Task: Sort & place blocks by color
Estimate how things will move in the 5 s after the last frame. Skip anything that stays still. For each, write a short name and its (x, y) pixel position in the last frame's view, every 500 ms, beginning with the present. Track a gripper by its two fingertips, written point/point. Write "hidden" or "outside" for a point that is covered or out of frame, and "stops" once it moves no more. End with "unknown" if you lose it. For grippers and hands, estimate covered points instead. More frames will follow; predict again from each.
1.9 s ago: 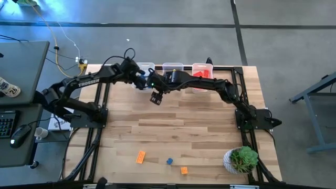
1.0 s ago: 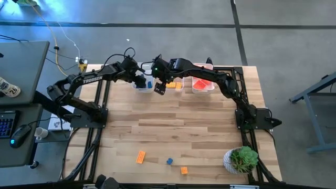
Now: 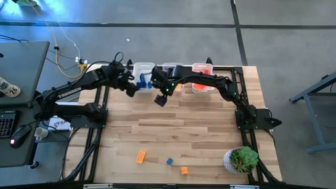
robot's left gripper: (135, 86)/(139, 89) (136, 96)/(139, 100) (136, 110)/(137, 115) (135, 118)/(135, 124) (135, 119)/(135, 125) (135, 119)/(135, 125) (135, 119)/(135, 125) (135, 117)/(135, 124) (135, 117)/(135, 123) (135, 117)/(135, 123) (134, 114)/(136, 119)
robot's right gripper: (160, 102)/(164, 95) (161, 126)/(165, 118) (164, 147)/(170, 139) (170, 163)/(178, 155) (175, 167)/(184, 162) (178, 170)/(188, 166) (180, 171)/(189, 168) (182, 171)/(189, 168) (183, 171)/(186, 170) (181, 160)/(185, 159) (174, 134)/(177, 131)

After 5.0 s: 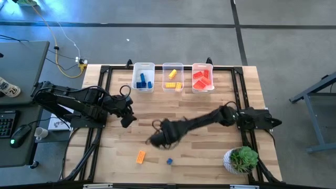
long orange block: (141, 157) (141, 157) (141, 157) (141, 157) (141, 157) (141, 157) hidden hidden hidden hidden (126, 142)
robot's left gripper: (134, 114)/(136, 119) (128, 114)/(133, 118) (126, 121)/(131, 124) (126, 130)/(132, 132) (135, 141)/(140, 143) (138, 151)/(144, 153) (140, 154)/(147, 156) (135, 145)/(141, 148) (126, 138)/(130, 143) (119, 132)/(122, 138) (119, 131)/(121, 138)
robot's right gripper: (174, 134)/(177, 131) (173, 108)/(174, 105) (174, 90)/(175, 87) (172, 79)/(174, 76) (172, 77)/(174, 74) (169, 77)/(173, 72) (170, 78)/(174, 73) (170, 78)/(173, 73) (169, 79)/(172, 74) stops

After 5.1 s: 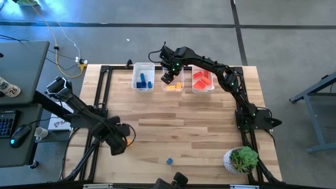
long orange block: (126, 142) (126, 143) (127, 143) (128, 144) (130, 143) hidden (132, 143) (135, 141) (139, 138) (140, 135) (141, 134)
robot's left gripper: (121, 133)/(122, 141) (122, 140)/(122, 148) (123, 140)/(123, 147) (123, 139)/(123, 147) (126, 139)/(126, 146) (126, 142)/(126, 146) (129, 145)/(129, 148) (134, 140)/(133, 144) (140, 138)/(138, 142) (141, 138)/(138, 140) (143, 135)/(139, 137)
robot's right gripper: (168, 80)/(172, 76) (168, 80)/(172, 76) (168, 80)/(171, 76) (167, 80)/(171, 76) (167, 80)/(171, 76) (167, 86)/(170, 83) (164, 98)/(167, 93) (161, 117)/(162, 111) (156, 138)/(153, 130) (146, 140)/(144, 131) (144, 139)/(141, 130)

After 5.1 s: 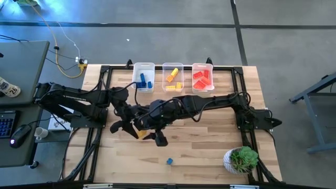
long orange block: (141, 133) (141, 133) (143, 131) (146, 131) (152, 127) (156, 120) hidden hidden (169, 84) (169, 85) hidden
robot's left gripper: (143, 135)/(139, 137) (143, 134)/(140, 136) (146, 131)/(140, 135) (149, 126)/(144, 132) (151, 120)/(147, 126) (154, 107)/(153, 113) (146, 92)/(149, 98) (138, 78)/(143, 84) (134, 77)/(139, 83) (132, 79)/(136, 85) (128, 87)/(132, 93)
robot's right gripper: (144, 139)/(141, 130) (141, 137)/(140, 132) (142, 135)/(141, 132) (146, 135)/(146, 132) (151, 132)/(152, 129) (160, 113)/(160, 111) (166, 83)/(167, 81) (172, 76)/(173, 74) (170, 80)/(173, 76) (165, 79)/(168, 75) (158, 105)/(160, 100)

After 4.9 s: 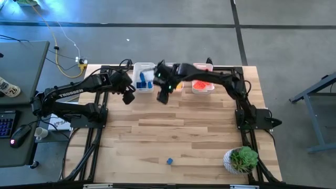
robot's left gripper: (128, 86)/(132, 92) (126, 91)/(130, 98) (127, 98)/(130, 104) (127, 103)/(131, 108) (127, 103)/(131, 109) (127, 103)/(131, 109) (126, 96)/(129, 102) (122, 88)/(126, 94) (121, 81)/(125, 86) (125, 76)/(130, 81) (133, 79)/(138, 83)
robot's right gripper: (159, 98)/(161, 94) (160, 133)/(160, 126) (167, 155)/(164, 148) (170, 163)/(165, 157) (171, 165)/(167, 159) (169, 161)/(168, 159) (162, 149)/(161, 146) (151, 119)/(151, 117) (146, 89)/(147, 87) (144, 71)/(146, 69) (144, 73)/(146, 70)

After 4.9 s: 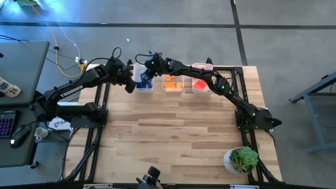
robot's left gripper: (131, 78)/(136, 83) (134, 79)/(137, 84) (128, 87)/(129, 93) (125, 87)/(127, 93) (129, 87)/(131, 92) (130, 88)/(132, 94) stops
robot's right gripper: (144, 73)/(146, 71) (143, 70)/(147, 66) (139, 72)/(142, 66) (139, 80)/(142, 74) (154, 77)/(157, 71) (183, 59)/(187, 52) (200, 65)/(204, 59) (213, 78)/(216, 73) (212, 88)/(214, 83) (210, 92)/(212, 88) (209, 94)/(211, 90)

